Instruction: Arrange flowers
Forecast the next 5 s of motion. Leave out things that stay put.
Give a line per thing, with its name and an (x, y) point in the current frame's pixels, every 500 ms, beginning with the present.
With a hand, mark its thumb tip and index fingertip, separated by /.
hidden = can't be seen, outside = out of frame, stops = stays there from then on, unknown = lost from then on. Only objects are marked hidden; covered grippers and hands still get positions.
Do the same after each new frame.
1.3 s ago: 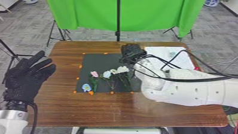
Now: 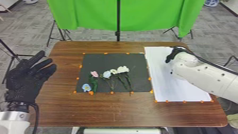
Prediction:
light blue flower with green stem: (176, 53) (178, 57) (170, 64) (142, 75) (137, 77) (132, 80) stops
left hand: (55, 67)/(51, 60) (54, 67)/(49, 61) (53, 67)/(49, 61) (54, 66)/(50, 60) (55, 66)/(51, 60) (56, 66)/(52, 60) (57, 66)/(53, 60) (57, 66)/(53, 60) (57, 66)/(53, 60) (55, 68)/(51, 62) (52, 70)/(47, 65)
right hand: (171, 63)/(167, 61) (174, 64)/(170, 61) (168, 61)/(164, 58) (145, 66)/(142, 63) (140, 71)/(137, 68) (134, 76)/(131, 73) (135, 77)/(131, 74) (134, 76)/(130, 73) (135, 71)/(129, 67) (144, 62)/(139, 57) (158, 59)/(156, 53)

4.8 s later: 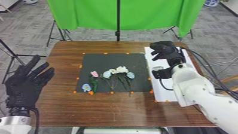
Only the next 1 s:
right hand: (153, 60)/(151, 53) (166, 59)/(164, 54) (176, 58)/(174, 54)

